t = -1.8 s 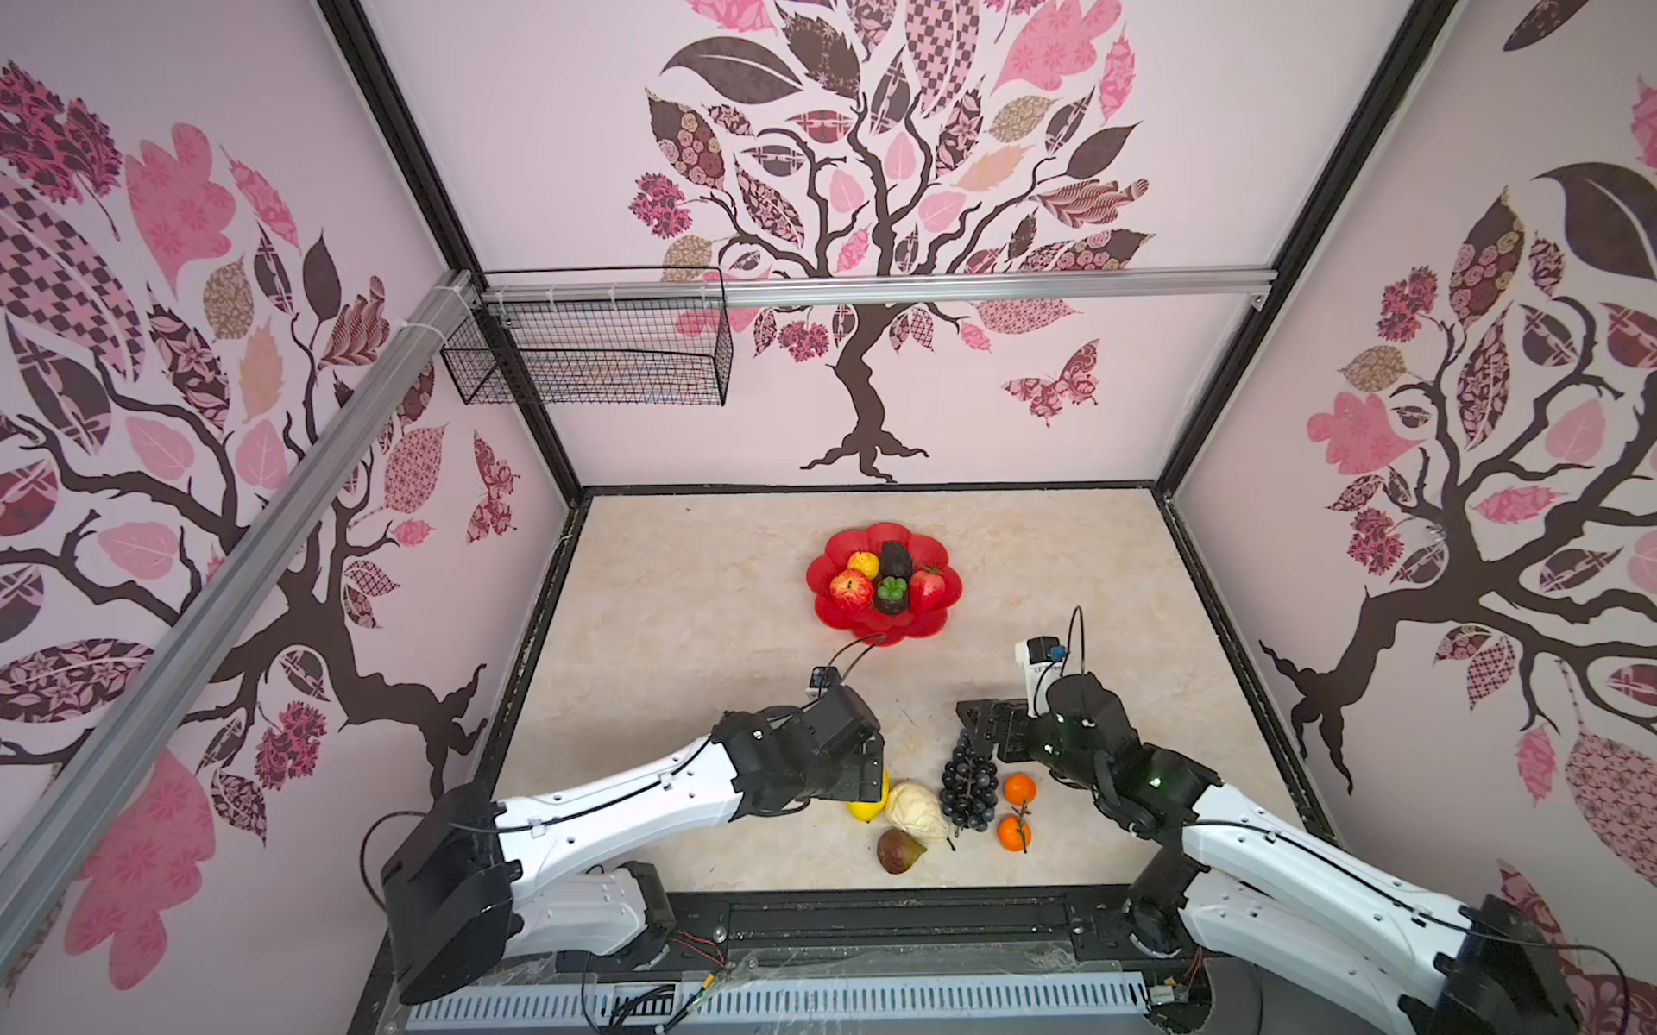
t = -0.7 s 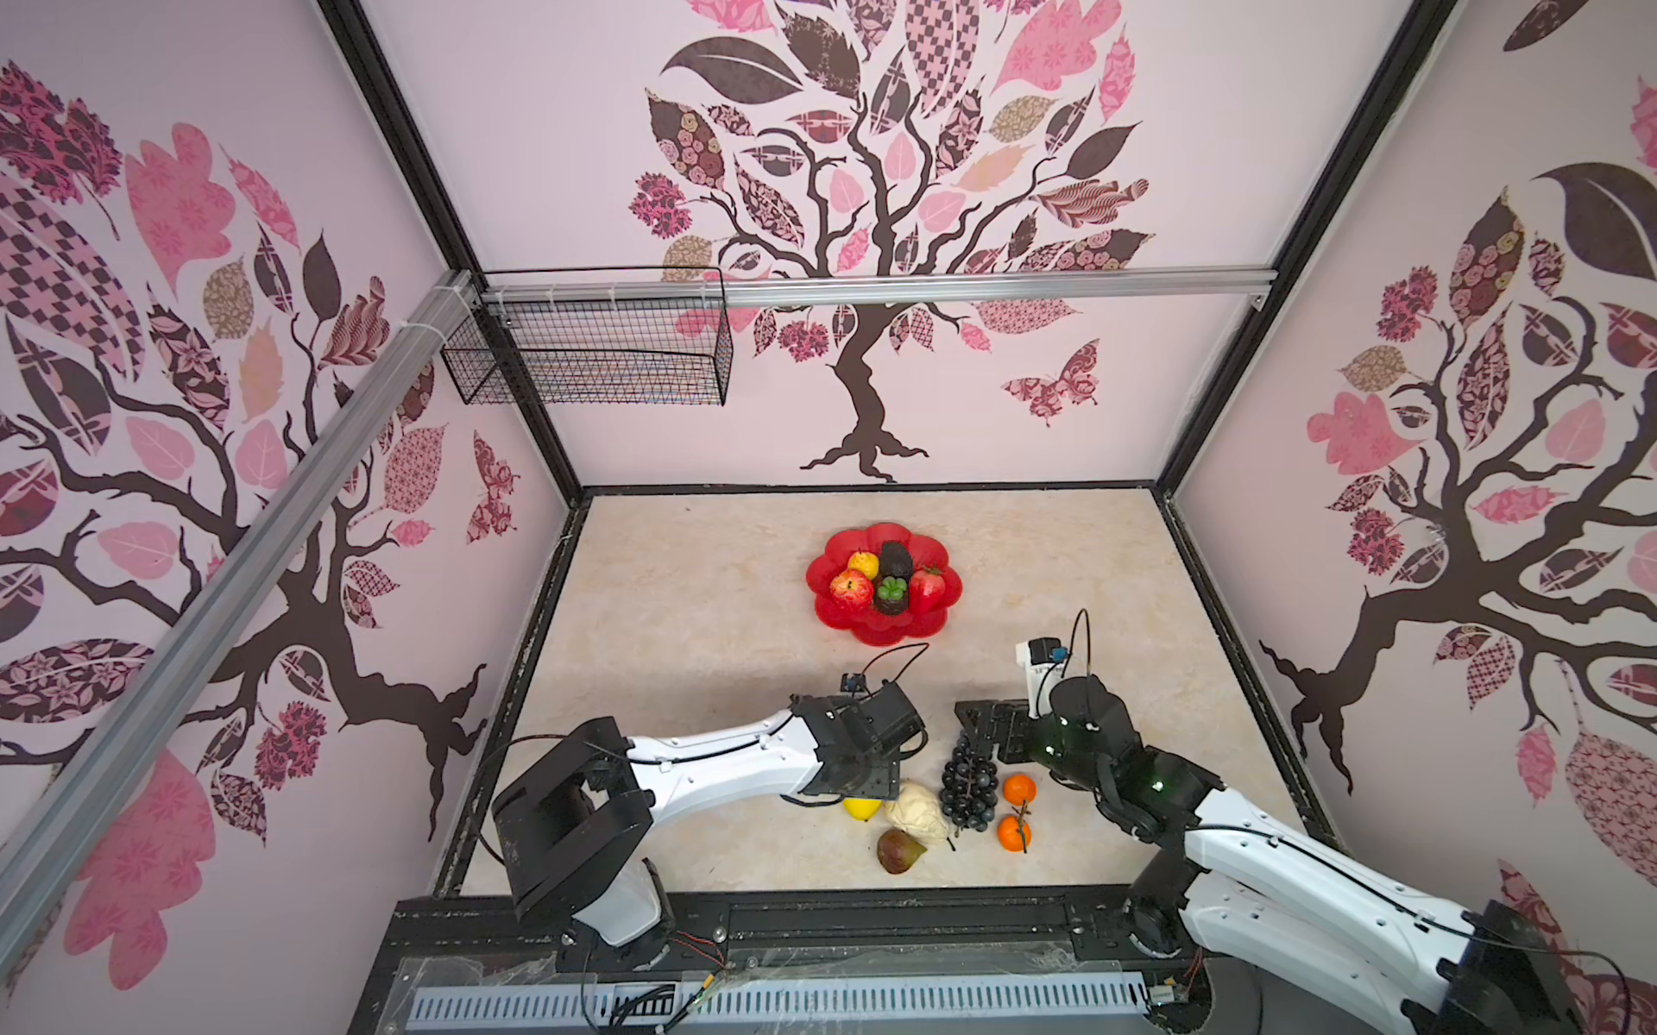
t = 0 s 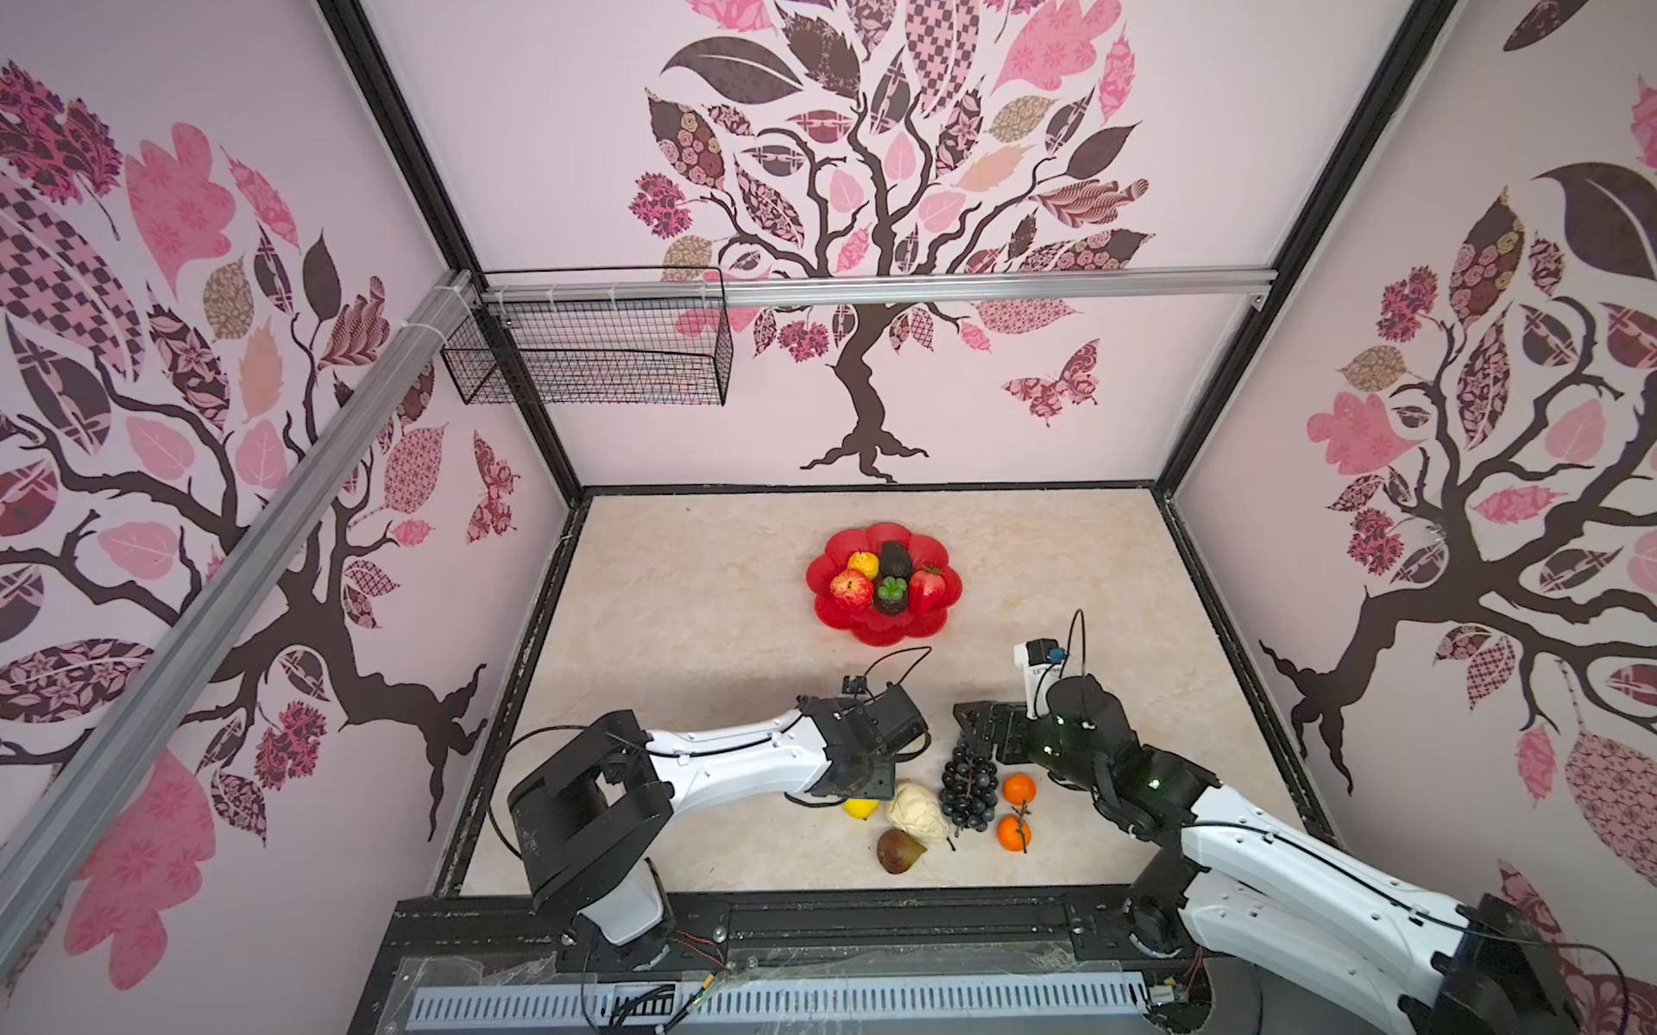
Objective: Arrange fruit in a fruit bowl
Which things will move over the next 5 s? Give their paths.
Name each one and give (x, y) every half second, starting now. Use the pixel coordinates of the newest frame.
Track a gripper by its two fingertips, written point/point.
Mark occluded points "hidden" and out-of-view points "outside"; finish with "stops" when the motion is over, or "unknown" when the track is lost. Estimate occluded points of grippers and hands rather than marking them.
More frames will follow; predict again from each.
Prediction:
yellow lemon: (865, 797) (834, 737) (830, 718) (841, 708) (864, 711) (872, 712) (873, 710) (874, 701) (894, 647) (888, 607) (883, 605)
robot's left gripper: (838, 772)/(879, 774) (810, 719)/(846, 709) (799, 706)/(821, 681) (829, 707)/(841, 677) (855, 719)/(866, 688) (862, 719)/(872, 689) (862, 717)/(872, 687) (853, 731)/(876, 683) (723, 688)/(768, 654) (722, 712)/(780, 702) (726, 707)/(783, 700)
robot's right gripper: (954, 710)/(1000, 709) (951, 712)/(996, 712) (913, 730)/(952, 727) (883, 736)/(920, 730) (863, 727)/(902, 719) (855, 728)/(890, 719) (855, 725)/(882, 716) (857, 719)/(885, 711) (894, 656)/(927, 647) (877, 622)/(910, 611) (872, 619)/(903, 608)

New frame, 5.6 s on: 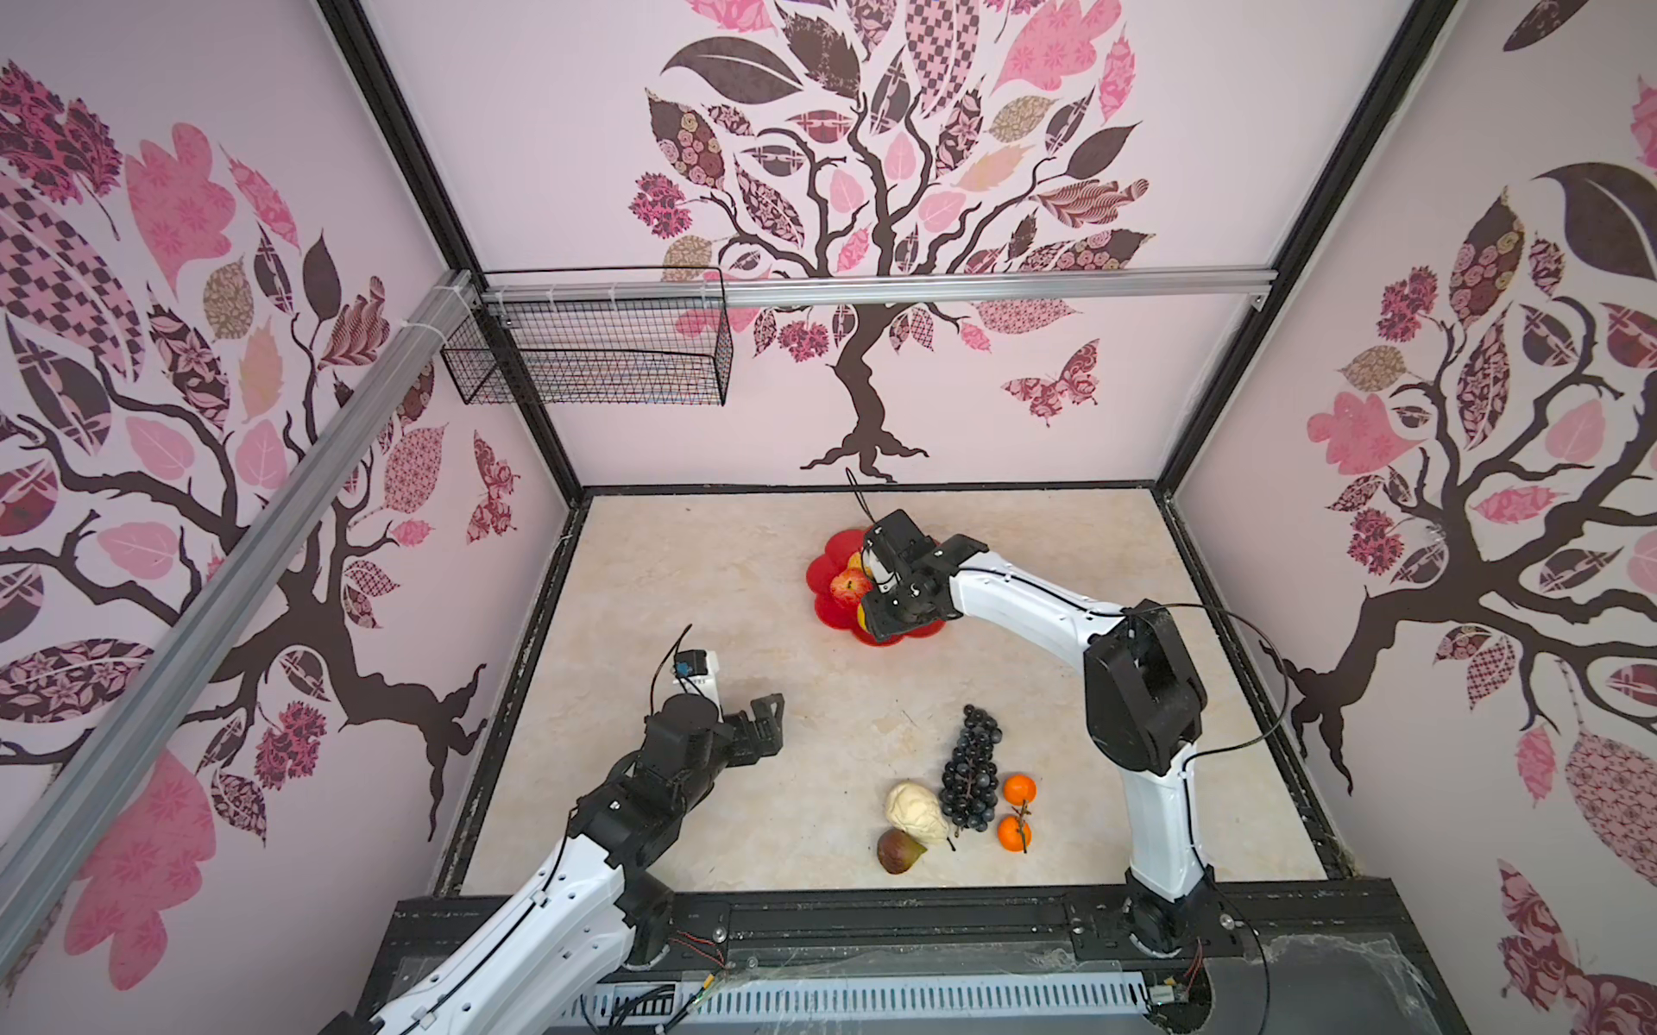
robot's left gripper: (722, 705)/(780, 698) (720, 708)/(778, 700) (719, 709)/(778, 701) (718, 708)/(777, 700) (718, 709)/(776, 700) (720, 711)/(778, 703) (744, 725)/(797, 720) (826, 754)/(883, 777) (863, 780)/(920, 818) (881, 788)/(935, 825) (882, 792)/(935, 827)
robot's right gripper: (867, 625)/(898, 615) (863, 624)/(894, 613) (860, 624)/(896, 610) (857, 626)/(899, 610) (857, 624)/(904, 606) (864, 625)/(915, 604) (918, 663)/(975, 643) (954, 696)/(1012, 687) stops

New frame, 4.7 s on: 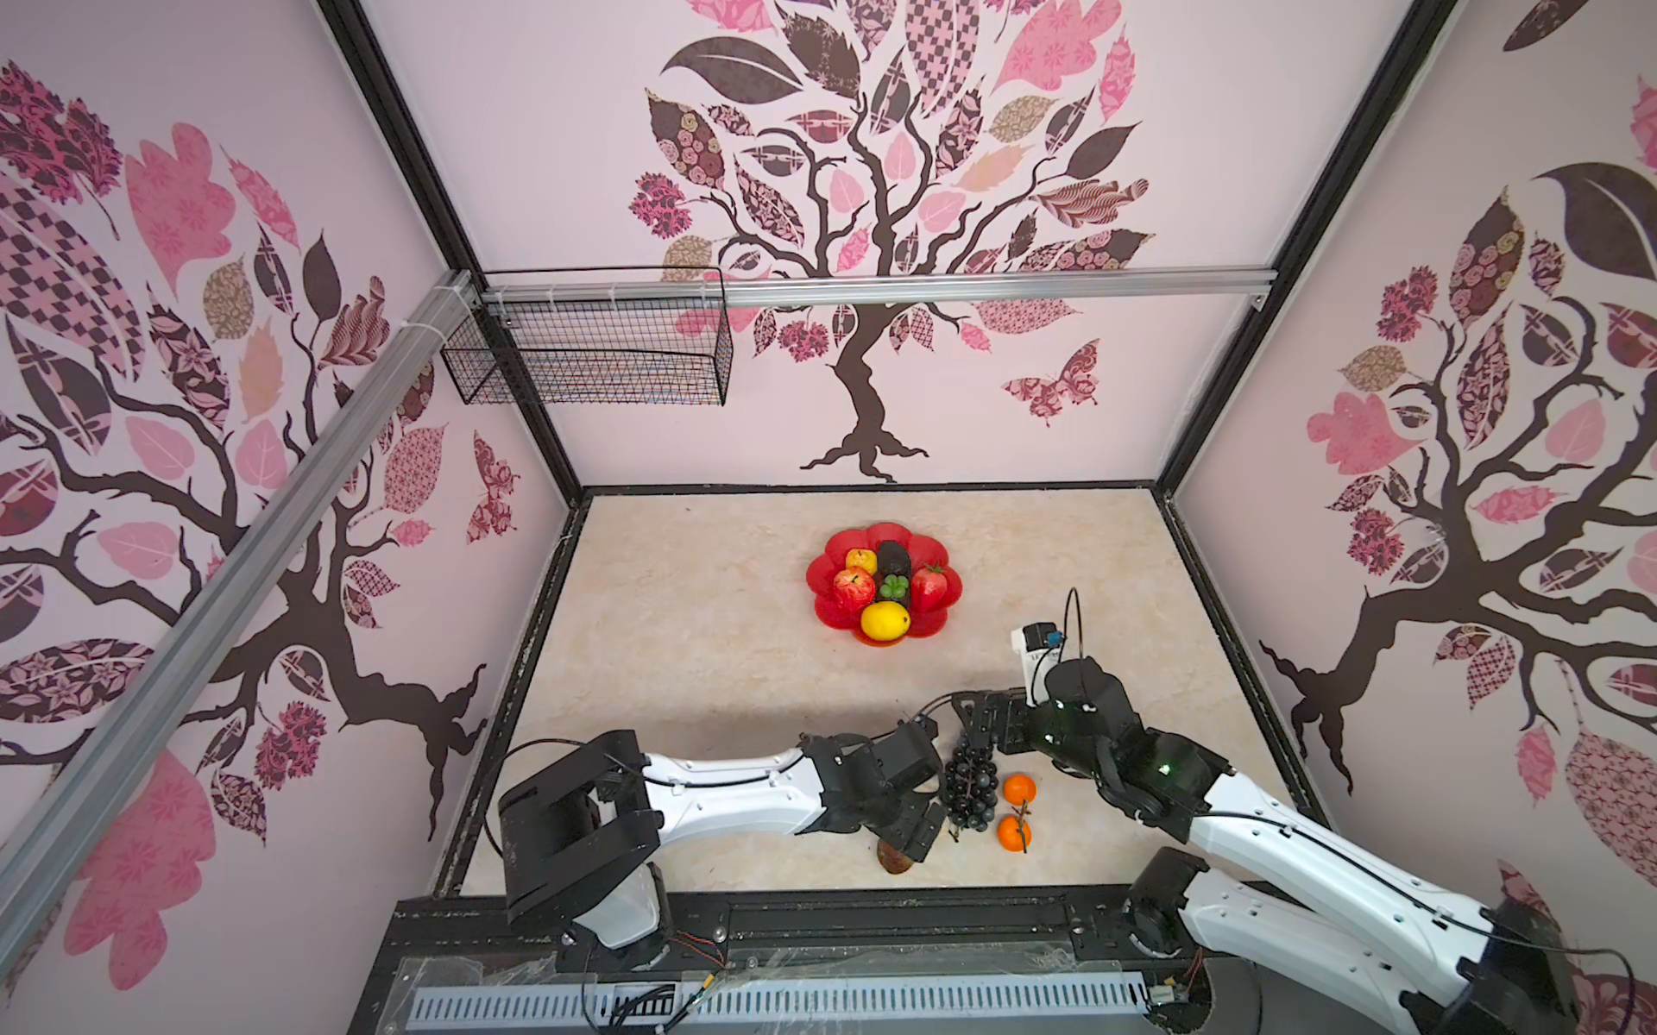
cream-colored pear: hidden hidden hidden hidden (914, 807) (898, 773) (880, 724) stops
robot's left gripper: (881, 792)/(934, 829) (884, 789)/(938, 824) (892, 786)/(945, 820) (894, 788)/(942, 820) (893, 794)/(933, 821) (885, 783)/(921, 805) (850, 712)/(882, 716) stops
robot's right gripper: (952, 700)/(1007, 695) (950, 705)/(1005, 699) (949, 706)/(1004, 701) (946, 708)/(1000, 703) (945, 710)/(999, 705) (945, 711)/(999, 705) (925, 723)/(971, 705) (895, 750)/(927, 719) (904, 733)/(922, 714) (913, 722)/(919, 717) (914, 721)/(917, 719)

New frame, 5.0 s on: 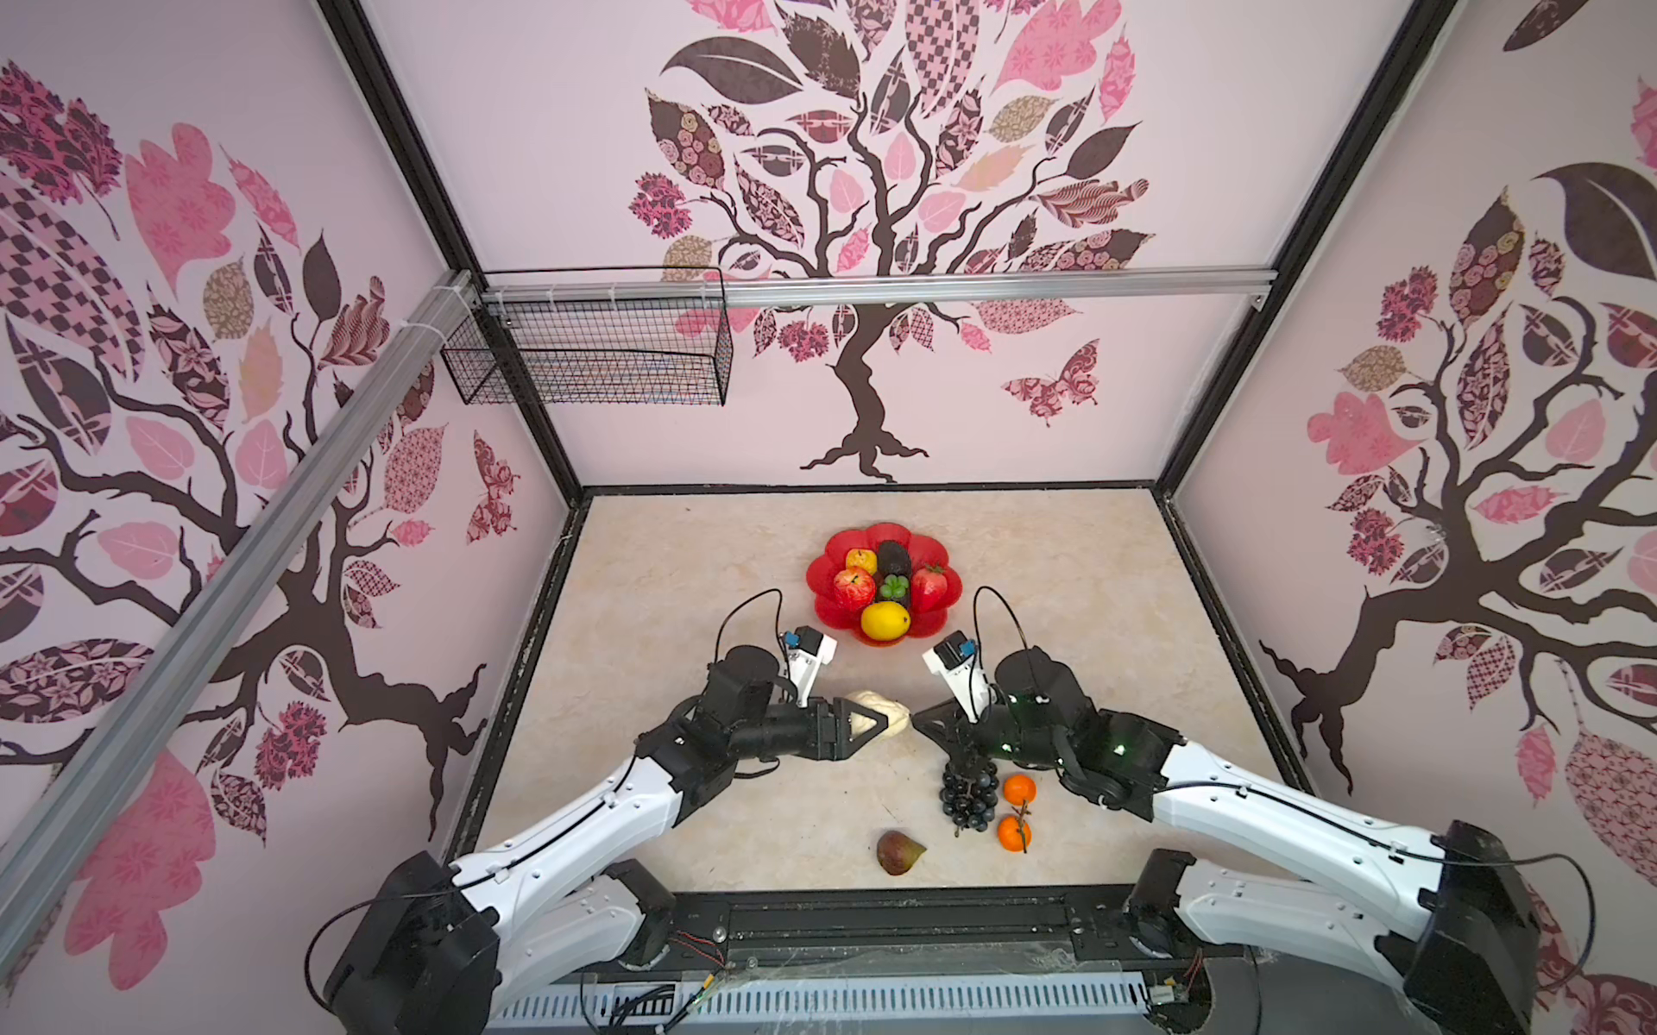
cream-colored pear: (875, 714) (883, 701) (887, 648) (876, 604) (876, 592) (905, 594) (927, 603) (920, 608) stops
robot's left gripper: (859, 719)/(885, 722) (851, 718)/(887, 722) (791, 705)/(843, 703) (739, 713)/(798, 712) (743, 707)/(802, 709) (743, 708)/(802, 710) (744, 709)/(803, 712) (744, 710)/(803, 712) (745, 709)/(803, 712) (745, 710)/(804, 712) (757, 729)/(814, 735)
robot's right gripper: (914, 722)/(917, 719) (916, 704)/(918, 702) (920, 650)/(924, 647) (906, 595)/(910, 594) (890, 591)/(894, 589) (928, 591)/(931, 589) (944, 605)/(948, 603) (934, 615)/(937, 614) (934, 623)/(940, 622) (926, 624)/(953, 615) (939, 633)/(987, 622)

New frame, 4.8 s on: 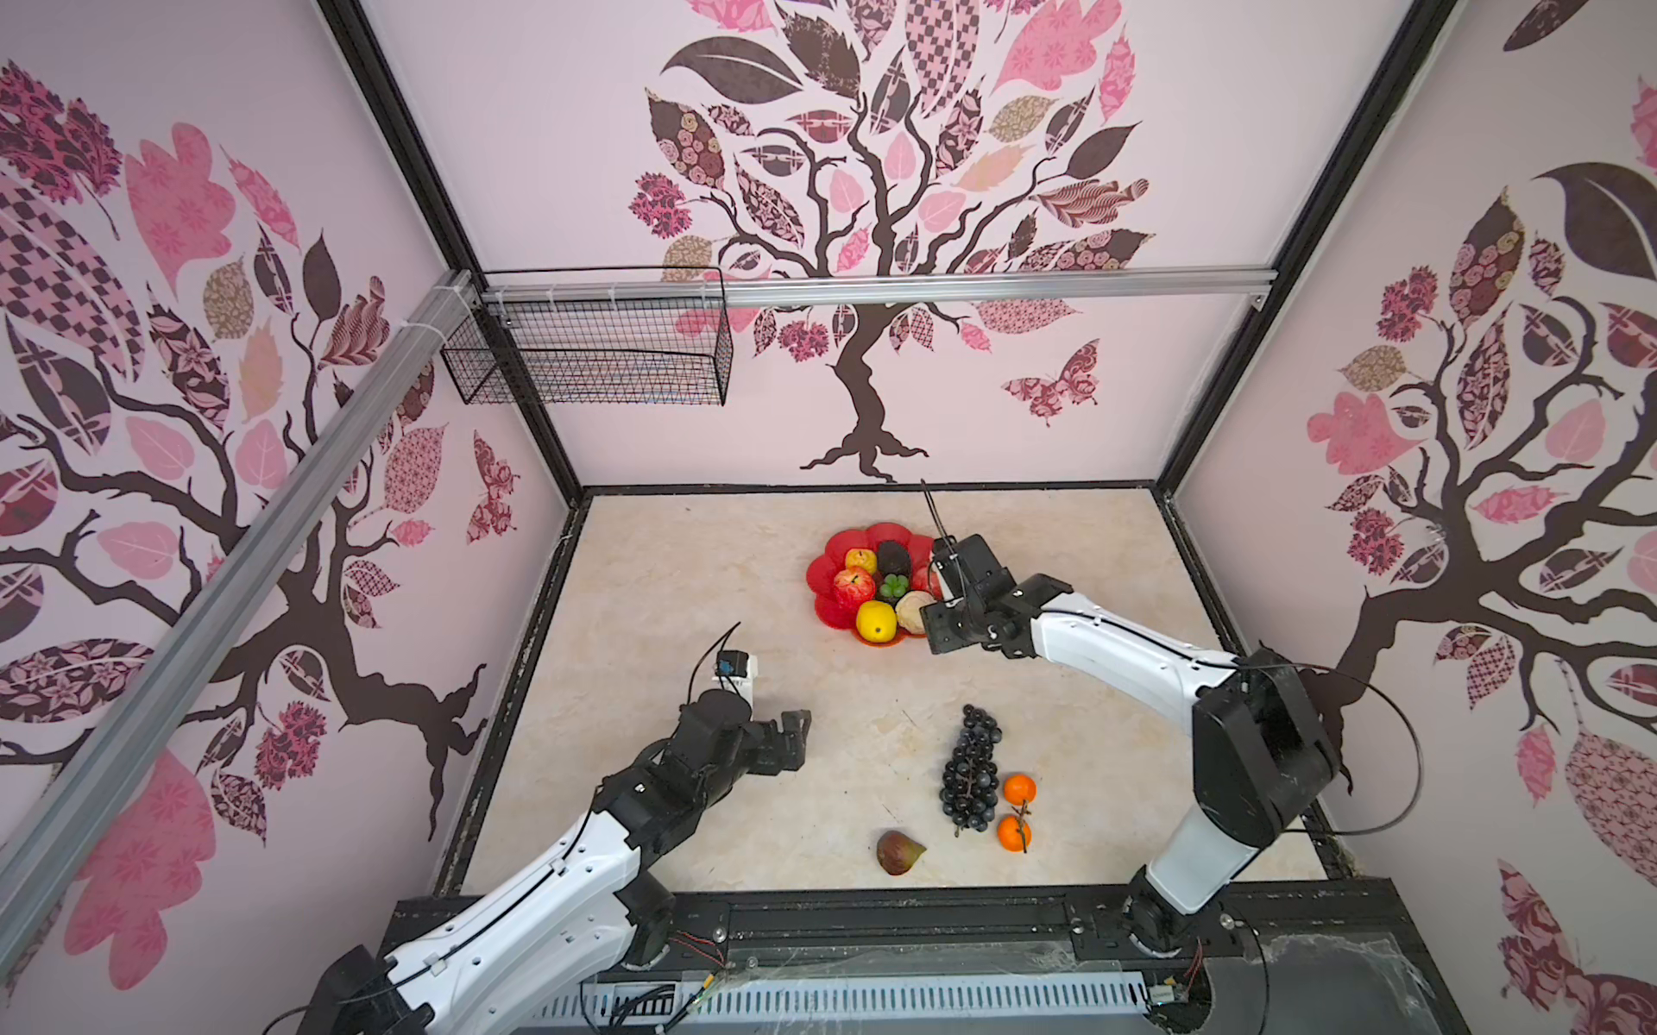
brown-green fig: (898, 851) (898, 851) (898, 851) hidden hidden hidden (891, 792) (885, 770) (879, 744) (873, 717) (875, 722)
robot's left gripper: (749, 712)/(807, 715) (803, 759)/(860, 784) (847, 816)/(895, 860) (870, 829)/(915, 876) (870, 834)/(907, 871) (882, 837)/(910, 863) (885, 813)/(909, 833) (841, 724)/(863, 727) (863, 715)/(880, 725) stops
robot's right gripper: (926, 627)/(967, 616) (960, 668)/(1012, 662) (969, 686)/(1020, 683) (966, 688)/(1017, 684) (968, 687)/(1019, 683) (968, 690)/(1018, 686) (966, 693)/(1016, 689) (945, 706)/(990, 700) (891, 704)/(931, 703) (871, 710)/(911, 717) (855, 722)/(890, 730)

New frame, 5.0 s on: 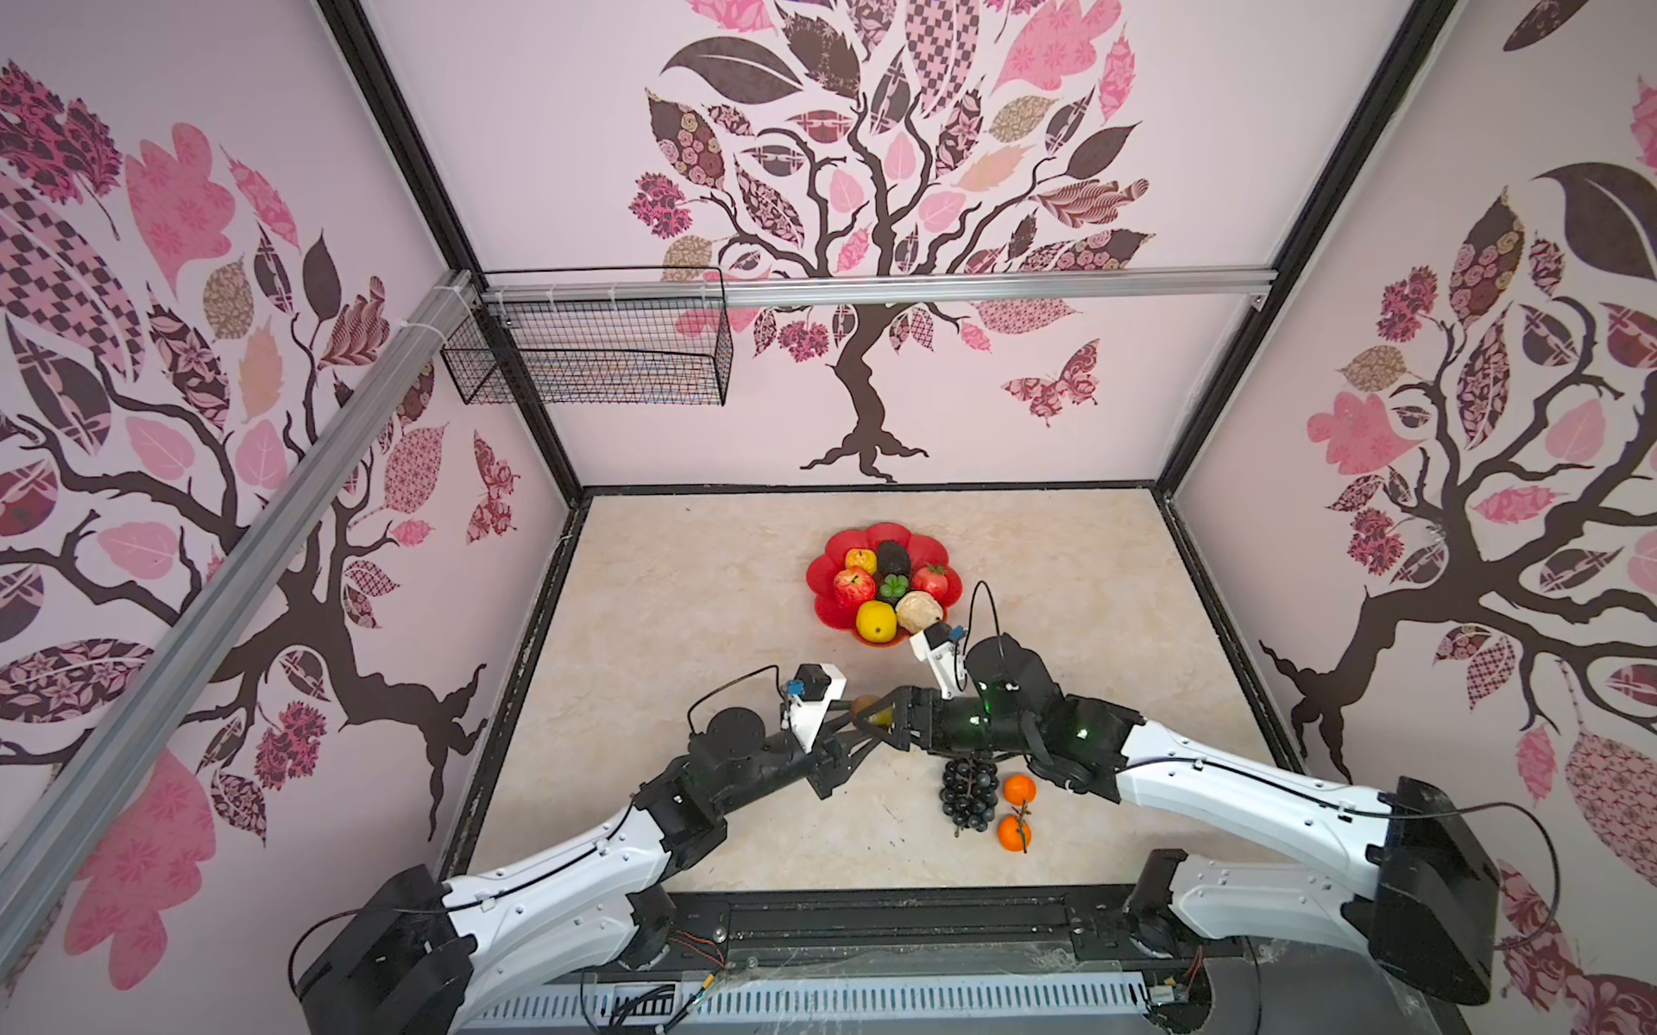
brown-green fig: (875, 722) (875, 724) (884, 695) (910, 597) (904, 551) hidden hidden (927, 554) stops
robot's left gripper: (867, 707)/(885, 728) (873, 713)/(889, 735) (853, 711)/(888, 752) (732, 678)/(793, 684) (725, 685)/(787, 688) (729, 690)/(791, 694) (732, 690)/(793, 694) (738, 690)/(800, 696) (770, 692)/(823, 703) stops
robot's right gripper: (855, 722)/(890, 730) (853, 723)/(876, 730) (861, 701)/(886, 704) (892, 598)/(923, 596) (894, 537)/(925, 534) (900, 540)/(931, 534) (903, 547)/(937, 540) (901, 549)/(943, 540) (956, 575)/(1007, 576) (964, 705)/(1015, 706) (1000, 791)/(1044, 799)

